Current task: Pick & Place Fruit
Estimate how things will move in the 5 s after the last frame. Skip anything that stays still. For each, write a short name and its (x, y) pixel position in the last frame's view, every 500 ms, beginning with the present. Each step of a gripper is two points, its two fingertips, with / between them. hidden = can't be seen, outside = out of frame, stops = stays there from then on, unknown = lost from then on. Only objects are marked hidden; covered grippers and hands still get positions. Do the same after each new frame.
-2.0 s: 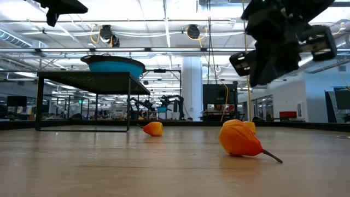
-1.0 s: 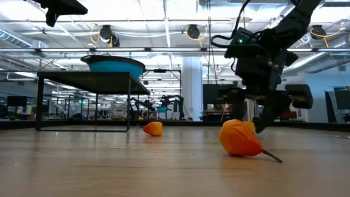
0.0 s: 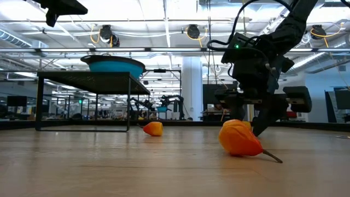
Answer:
orange habanero pepper: (244, 129) (242, 129) (228, 96) (216, 55) (206, 15) (201, 7) (200, 3) (199, 2) (198, 1) stops
robot's left gripper: (88, 14)/(88, 13) (88, 14)/(88, 13) (97, 20)/(97, 18) outside outside (179, 0)/outside (192, 6)/outside (198, 5)/outside (196, 9)/outside (198, 6)/outside (200, 3)/outside
robot's right gripper: (250, 134)/(231, 131) (246, 134)/(234, 132) (227, 107)/(221, 104) (216, 61)/(215, 58) (205, 21)/(205, 18) (199, 12)/(200, 9) (200, 6)/(201, 2) (200, 3)/(200, 0) (197, 7)/(198, 4) (196, 3)/(197, 0) (196, 4)/(197, 1)

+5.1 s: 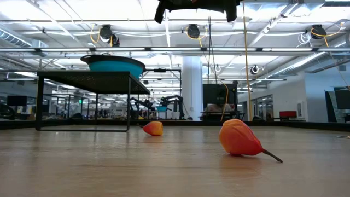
orange habanero pepper: (196, 0) (198, 1) (179, 5) (142, 17) (128, 34) (126, 47) (129, 56) hidden hidden hidden hidden
robot's left gripper: (200, 4)/outside (200, 3)/outside (183, 7)/(186, 2) (143, 18)/(147, 16) (128, 35)/(132, 35) (126, 48)/(130, 48) (131, 60)/(134, 59) (126, 62)/(130, 62) (124, 63)/(131, 63) (118, 27)/(125, 22) outside
robot's right gripper: (196, 4)/(197, 1) (197, 9)/(199, 3) (204, 23)/(206, 17) (206, 26)/(206, 26) (219, 19)/(219, 19) (246, 24)/(246, 24) (257, 26)/(257, 26) (258, 26)/(258, 26) (258, 26)/(258, 26) (255, 17)/(255, 17) (249, 15)/(249, 15)

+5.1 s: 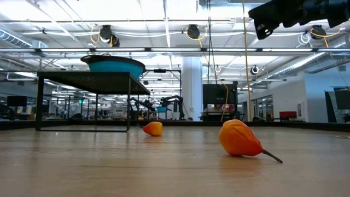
orange-red habanero pepper: (241, 138) (241, 138) (241, 138) (241, 138) (241, 138) (241, 138) (241, 138) (241, 138) (241, 138) (239, 138) (219, 116)
robot's left gripper: outside (112, 9)/outside (94, 11)/outside (79, 18)/(75, 5) (76, 20)/(70, 7) (76, 19)/(70, 8) (76, 19)/(70, 8) (76, 20)/(70, 8) (75, 23)/(69, 12) stops
robot's right gripper: (249, 13)/(249, 13) outside outside outside (237, 58)/(237, 58) (236, 49)/(233, 63) (238, 50)/(232, 84) (223, 79)/(219, 101) (236, 127)/(230, 138) (226, 130)/(222, 135) (211, 123)/(210, 128)

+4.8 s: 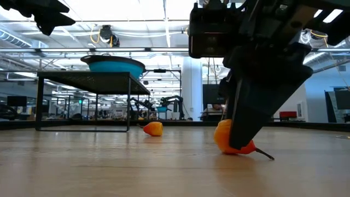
orange-red habanero pepper: (235, 138) (195, 82) (150, 10) (139, 0) hidden hidden hidden (149, 0) stops
robot's left gripper: (75, 23)/(69, 12) (73, 18)/(66, 5) outside outside outside outside outside (149, 1)/outside (152, 4)/outside outside (151, 0)/outside
robot's right gripper: (224, 131)/(221, 134) (190, 79)/(189, 89) outside/(146, 6) outside outside outside outside outside outside outside outside

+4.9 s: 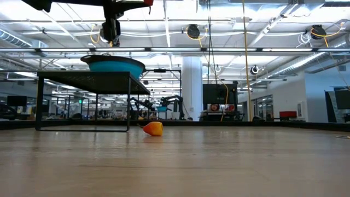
orange-red habanero pepper: (149, 1) (150, 3) (151, 6) (154, 13) (145, 27) (135, 41) (134, 53) hidden hidden hidden hidden
robot's left gripper: outside (151, 4)/outside (154, 7)/outside (157, 13)/(159, 5) (145, 25)/(149, 20) (134, 41)/(139, 38) (133, 51)/(137, 50) (132, 62)/(136, 62) (130, 64)/(136, 64) (139, 29)/(146, 25) outside
robot's right gripper: outside outside outside/(206, 2) (232, 8)/(232, 8) (262, 3)/(262, 3) (283, 3)/(283, 3) stops

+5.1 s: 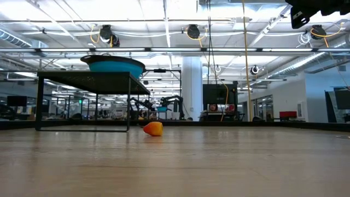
yellow-red habanero pepper: (153, 129) (153, 129) (153, 129) (153, 129) (153, 129) (153, 129) (153, 129) (153, 129) (158, 118) (168, 99) (177, 80)
robot's left gripper: outside (161, 4)/outside (168, 65)/(160, 65) (163, 93)/(154, 96) (165, 100)/(158, 102) (164, 101)/(159, 104) (163, 112)/(158, 117) (157, 121)/(150, 127) (159, 125)/(154, 131) (157, 134)/(152, 138) (177, 91)/(176, 91)
robot's right gripper: (285, 1)/(285, 1) (285, 2)/(285, 2) (286, 9)/(286, 9) (286, 11)/(286, 11) (303, 14)/(303, 14) (299, 28)/(299, 28) (298, 40)/(298, 40) stops

